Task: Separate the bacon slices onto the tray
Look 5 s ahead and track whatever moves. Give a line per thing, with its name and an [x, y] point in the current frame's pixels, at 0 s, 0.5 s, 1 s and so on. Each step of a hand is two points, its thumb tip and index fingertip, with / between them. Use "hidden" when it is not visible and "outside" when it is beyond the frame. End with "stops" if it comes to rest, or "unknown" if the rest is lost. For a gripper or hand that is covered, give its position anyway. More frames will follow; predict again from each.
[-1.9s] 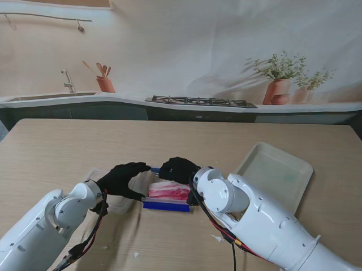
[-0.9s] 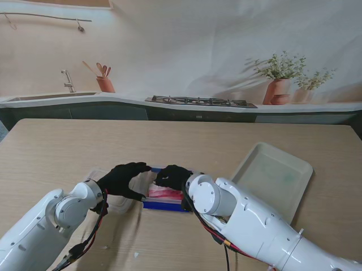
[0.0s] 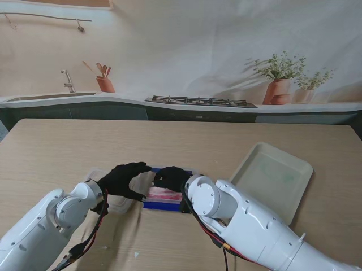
bacon slice: [170, 192] [170, 194] [170, 195] [169, 194] [169, 193] [170, 192] [169, 194] [169, 195] [169, 191] [179, 172] [227, 164]
right robot hand: [154, 184]/[154, 180] [154, 183]/[154, 181] [155, 186]/[154, 182] [155, 183]/[154, 180] [159, 186]/[155, 181] [162, 191]/[158, 184] [164, 195]/[160, 187] [166, 196]/[161, 188] [166, 189]/[160, 182] [178, 168]/[172, 161] [226, 163]/[222, 155]

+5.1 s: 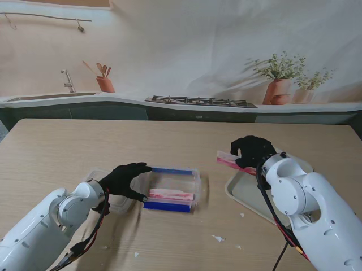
bacon slice: [239, 163] [251, 178] [256, 186] [258, 192] [257, 195] [256, 198] [256, 199] hidden hidden hidden hidden
right robot hand: [238, 163]/[234, 154] [250, 178]/[247, 168] [255, 186]/[252, 177] [257, 191]/[254, 181] [257, 191]/[254, 180] [256, 192]/[253, 179] [245, 179]/[241, 165] [215, 173]/[210, 161] [180, 172]/[174, 162] [169, 180]/[166, 174] [166, 183]/[163, 178]

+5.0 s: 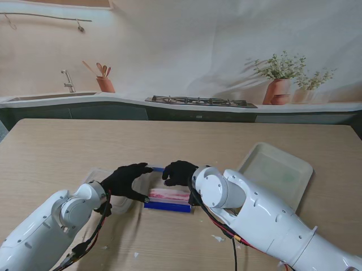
right robot hand: [166, 183]/[163, 178] [165, 187]/[163, 182] [164, 189]/[162, 184] [163, 188]/[162, 183] [165, 188]/[162, 184] [168, 191]/[165, 188] [169, 197]/[167, 191] [169, 197]/[165, 191] [170, 197]/[166, 191] [172, 198]/[167, 191] [174, 199]/[168, 190]

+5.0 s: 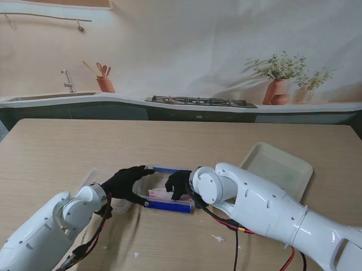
bacon slice: [171, 196] [171, 190] [174, 176] [210, 166] [251, 167] [264, 174] [263, 179] [261, 181] [263, 179] [265, 177] [266, 179]
right robot hand: [174, 199]/[168, 190] [174, 193]/[169, 183] [178, 178]/[173, 168] [213, 167]/[209, 157] [254, 170]/[251, 159] [266, 178]/[264, 167] [264, 183]/[262, 172] [262, 185]/[261, 173] [264, 182]/[263, 171] [266, 182]/[266, 169] [267, 179]/[267, 161]

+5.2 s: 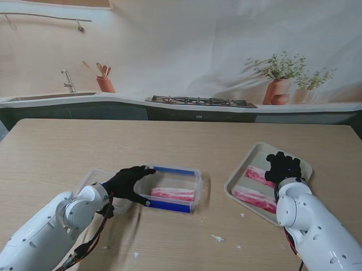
right robot hand: [267, 177]/[268, 159] [243, 159]/[240, 144] [199, 164]/[194, 153] [178, 175]/[173, 166] [173, 181]/[169, 173] [171, 187]/[167, 180] [169, 191]/[166, 184] [168, 191]/[165, 185] [167, 192]/[165, 186] [168, 193]/[165, 186] [169, 196]/[166, 188]

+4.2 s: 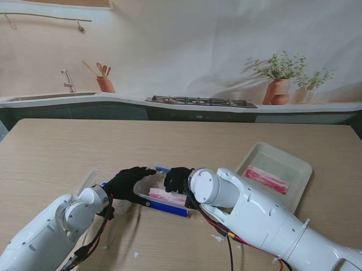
bacon slice: [170, 197] [170, 197] [170, 197] [170, 196] [169, 194] [170, 187] [185, 172] [233, 163] [266, 165] [274, 169] [273, 169]
right robot hand: [167, 191]/[165, 185] [168, 194]/[166, 187] [169, 197]/[166, 189] [170, 196]/[166, 188] [171, 193]/[165, 185] [172, 186]/[166, 178] [186, 170]/[182, 162] [235, 163]/[232, 153] [268, 168]/[267, 158] [275, 173]/[274, 162] [274, 173]/[273, 162]

